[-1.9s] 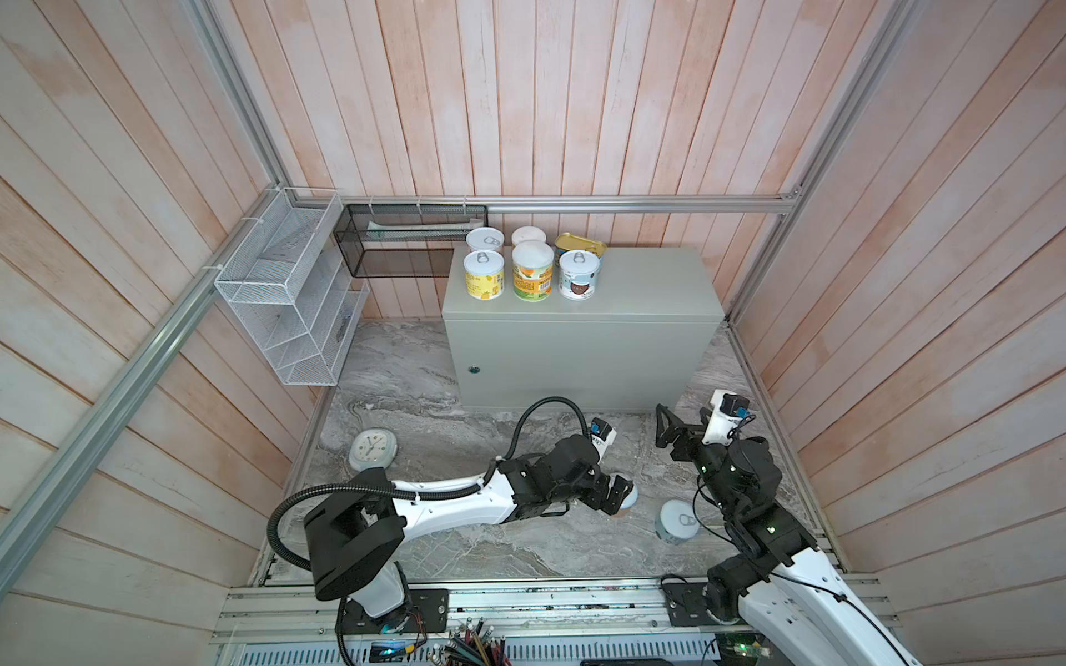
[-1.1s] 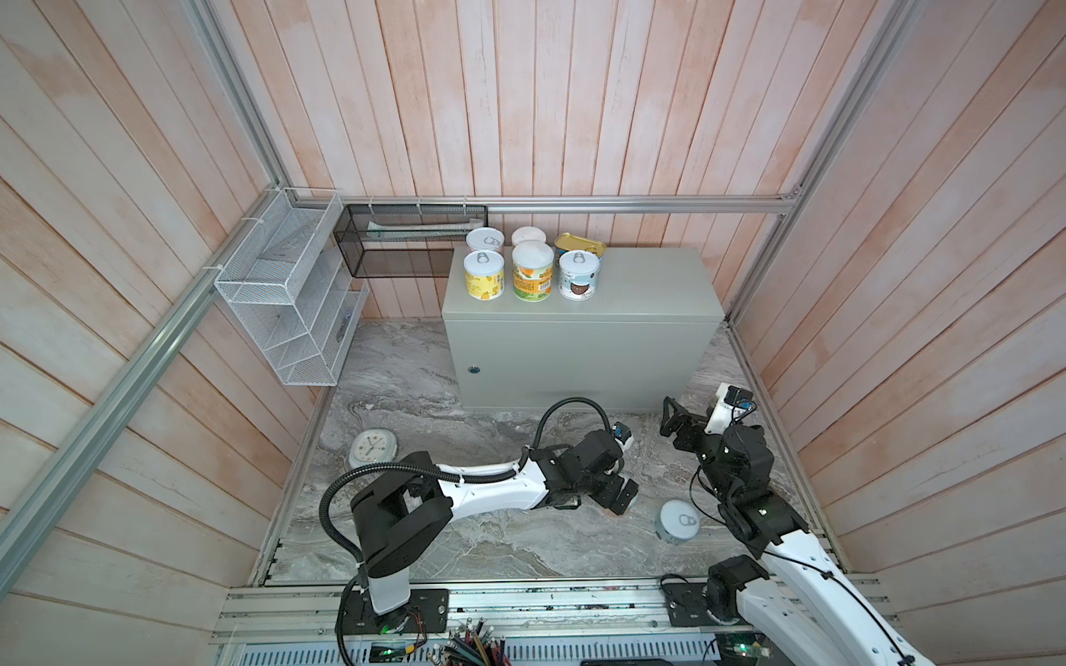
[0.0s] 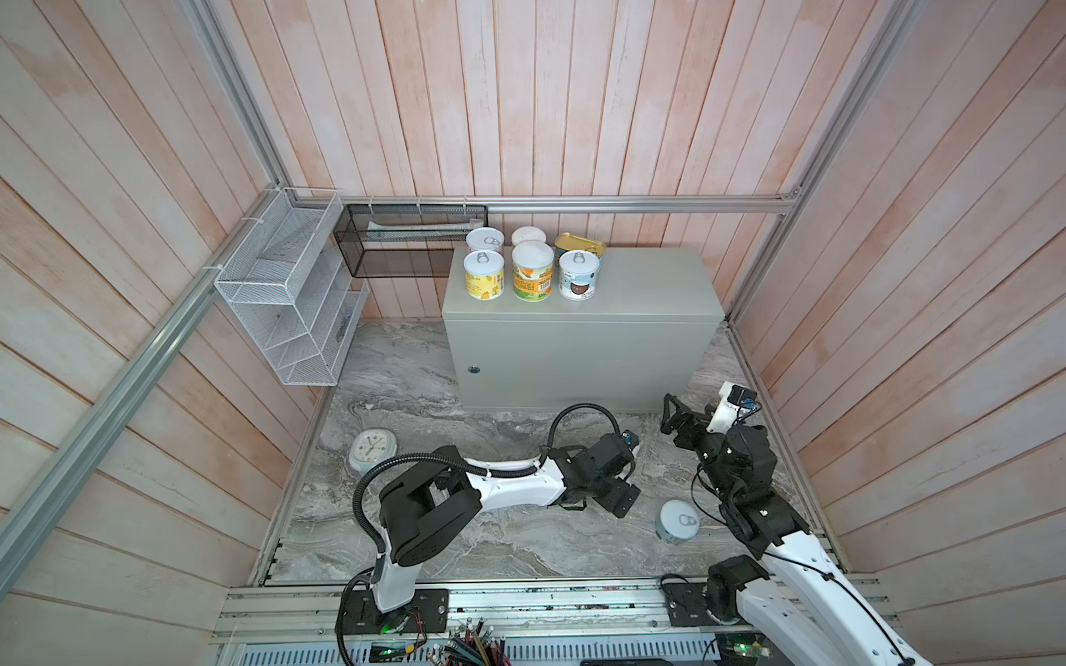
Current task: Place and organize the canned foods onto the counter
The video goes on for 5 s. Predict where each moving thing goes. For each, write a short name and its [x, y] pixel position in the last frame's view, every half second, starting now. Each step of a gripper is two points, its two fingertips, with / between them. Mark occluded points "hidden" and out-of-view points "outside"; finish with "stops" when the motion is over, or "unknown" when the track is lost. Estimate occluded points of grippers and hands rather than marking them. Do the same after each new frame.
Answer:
peach-orange can with white lid: hidden hidden hidden [578, 471] [553, 465] [528, 451] [525, 448] [529, 444] [533, 440] [535, 436] [536, 432]
robot's left gripper: [602, 472]/[634, 498] [601, 472]/[627, 492] [584, 458]/[612, 471] [567, 455]/[595, 464] [542, 451]/[570, 457] [515, 437]/[544, 439] [505, 443]/[534, 442] [512, 437]/[540, 436] [522, 430]/[549, 429] stops
robot's right gripper: [668, 396]/[706, 407] [668, 398]/[706, 409] [657, 399]/[693, 409] [635, 401]/[669, 407] [598, 403]/[629, 399] [566, 419]/[593, 403] [552, 436]/[573, 409] [542, 454]/[558, 422] [537, 452]/[553, 421] [530, 446]/[546, 417] [523, 444]/[536, 419]

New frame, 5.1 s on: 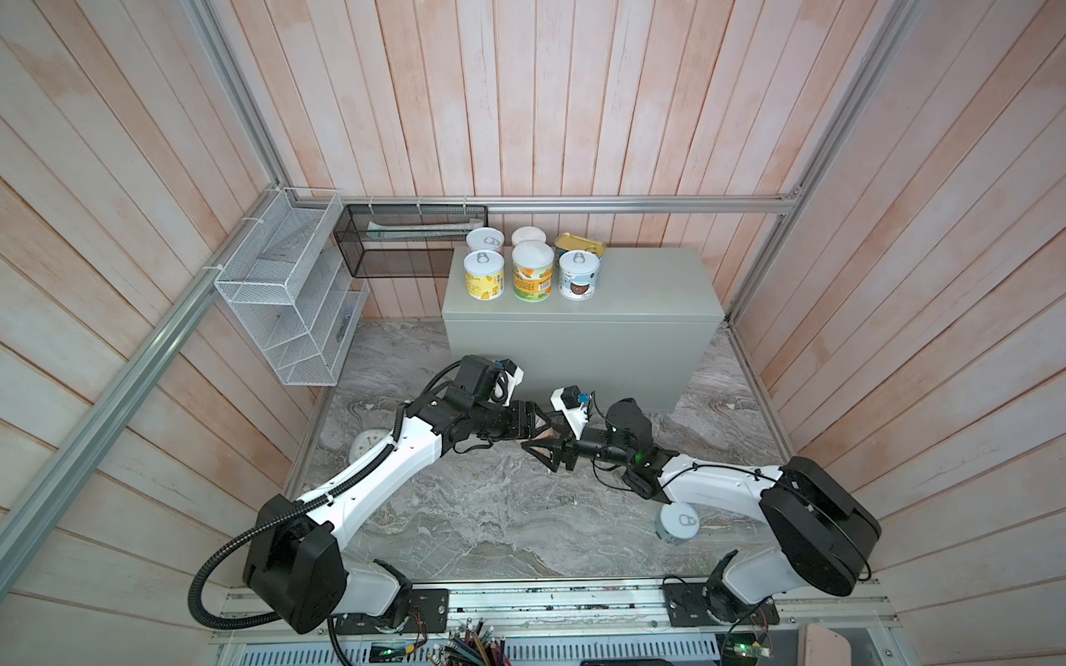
peach-orange can with white lid: [536, 431] [537, 431] [538, 429] [540, 426] [545, 423] [558, 413] [572, 402] [596, 380] [633, 353] [654, 330] [658, 282]
robot's left gripper: [524, 427]/[550, 425] [524, 428]/[550, 425] [521, 428]/[556, 423] [514, 425]/[549, 420] [493, 425]/[530, 419] [465, 430]/[503, 422] [458, 439]/[496, 431] [465, 429]/[502, 421] [477, 420]/[511, 413] [488, 418]/[520, 411] [486, 424]/[518, 417]
robot's right gripper: [522, 444]/[535, 419] [522, 444]/[534, 421] [522, 440]/[535, 419] [525, 434]/[540, 414] [529, 432]/[546, 415] [535, 421]/[555, 403] [552, 411]/[576, 394] [577, 380]/[603, 366] [621, 355]/[648, 345] [637, 334]/[666, 325] [643, 281]/[672, 274]

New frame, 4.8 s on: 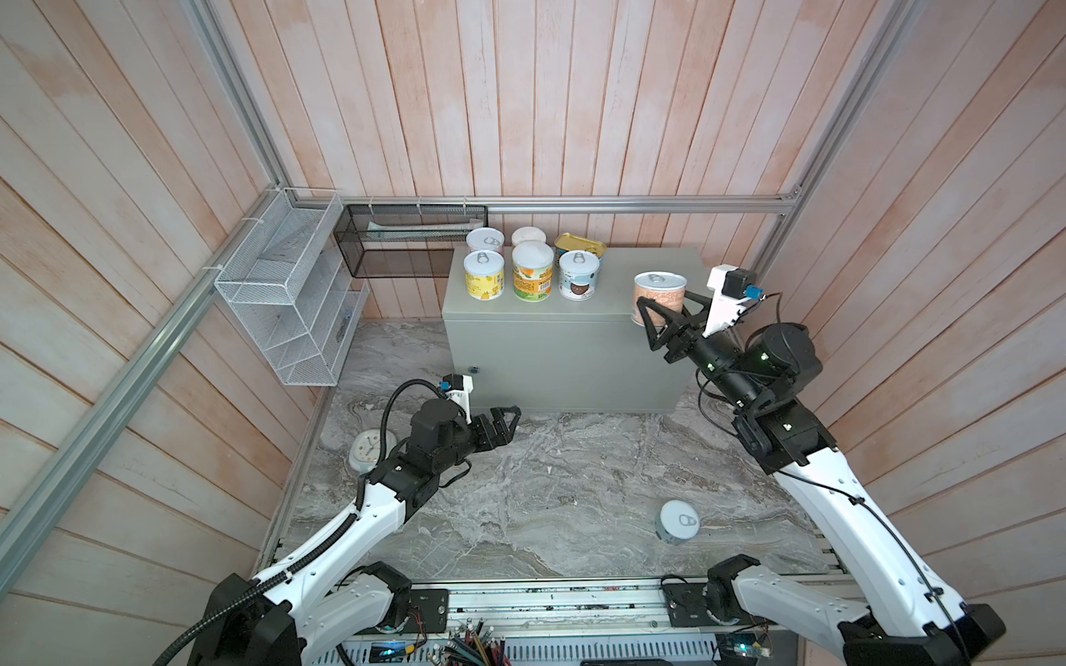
peach-orange can with white lid: [658, 298] [658, 258] [650, 238] [638, 241] [631, 248] stops
robot's left gripper: [487, 419]/[519, 412] [485, 425]/[517, 418] [482, 425]/[515, 418] [481, 427]/[514, 420] [482, 427]/[514, 419] [510, 436]/[544, 437] [605, 471]/[636, 500] [650, 481]/[674, 519] [664, 488]/[688, 525] [672, 494]/[699, 534] [669, 494]/[697, 533]
robot's right gripper: [640, 299]/[670, 290] [645, 254]/[675, 248] [633, 229]/[661, 225] [618, 238]/[645, 234] [614, 238]/[648, 234] [668, 254]/[709, 256] [712, 318]/[756, 330] [712, 356]/[752, 374] [729, 362]/[770, 382] stops

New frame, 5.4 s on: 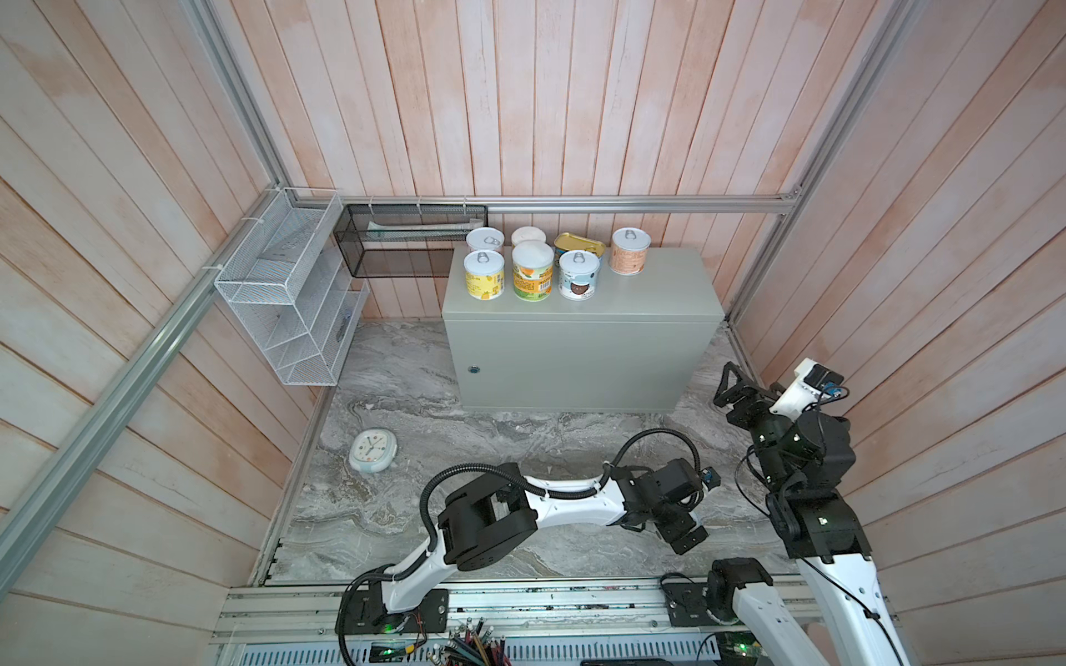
white and teal can: hidden hidden hidden hidden [576, 465] [561, 449] [546, 436] [547, 431] [551, 428] stops
robot's left gripper: [675, 499]/[702, 539] [669, 502]/[692, 534] [644, 484]/[668, 509] [623, 474]/[648, 493] [586, 467]/[614, 480] [549, 431]/[579, 438] [531, 424]/[560, 426] [538, 416]/[566, 418] stops
robot's right gripper: [728, 364]/[771, 384] [728, 364]/[772, 384] [721, 367]/[763, 386] [701, 368]/[740, 383] [671, 371]/[705, 376] [613, 395]/[646, 382] [591, 424]/[619, 398] [571, 450]/[591, 413] [552, 453]/[570, 417] [544, 443]/[563, 408] [536, 440]/[552, 408]

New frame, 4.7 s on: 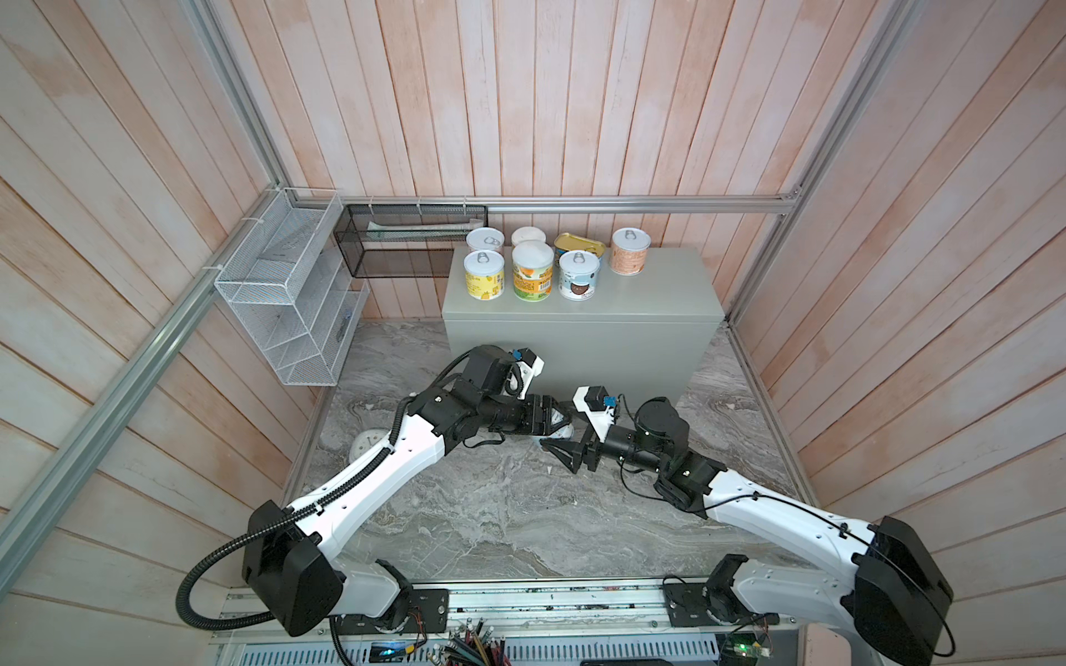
white and teal can: [553, 426] [555, 423] [556, 421] [558, 416] [569, 400] [602, 359] [638, 312] [648, 285] [638, 278] [631, 275] [630, 275]
robot's left gripper: [544, 419]/[570, 420] [543, 420]/[569, 421] [541, 420]/[571, 419] [538, 416]/[571, 415] [523, 408]/[557, 406] [492, 397]/[526, 389] [488, 401]/[522, 394] [485, 406]/[519, 398] [481, 406]/[515, 397] [476, 414]/[511, 404] [472, 413]/[509, 404]
robot's right gripper: [541, 441]/[559, 406] [534, 437]/[549, 409] [534, 432]/[550, 407] [538, 422]/[557, 400] [551, 409]/[574, 389] [578, 376]/[606, 357] [626, 302]/[659, 292] [628, 283]/[661, 275] [616, 274]/[648, 266] [610, 270]/[649, 262] [633, 299]/[675, 291]

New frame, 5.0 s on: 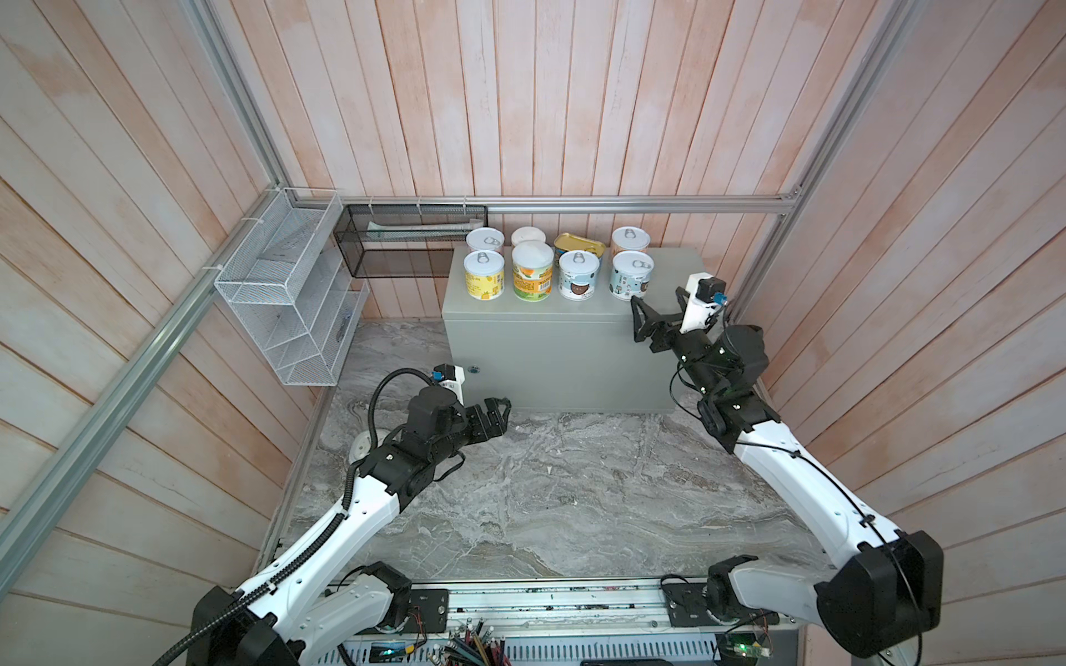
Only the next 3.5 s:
robot's left gripper: [472, 413]/[509, 404] [436, 402]/[478, 396] [381, 397]/[423, 388] [384, 412]/[425, 405] stops
robot's right gripper: [633, 299]/[675, 291] [676, 353]/[720, 362] [726, 383]/[765, 410] [729, 392]/[769, 418] [729, 405]/[768, 432] [716, 393]/[756, 414] [693, 397]/[736, 409] [689, 404]/[732, 414]

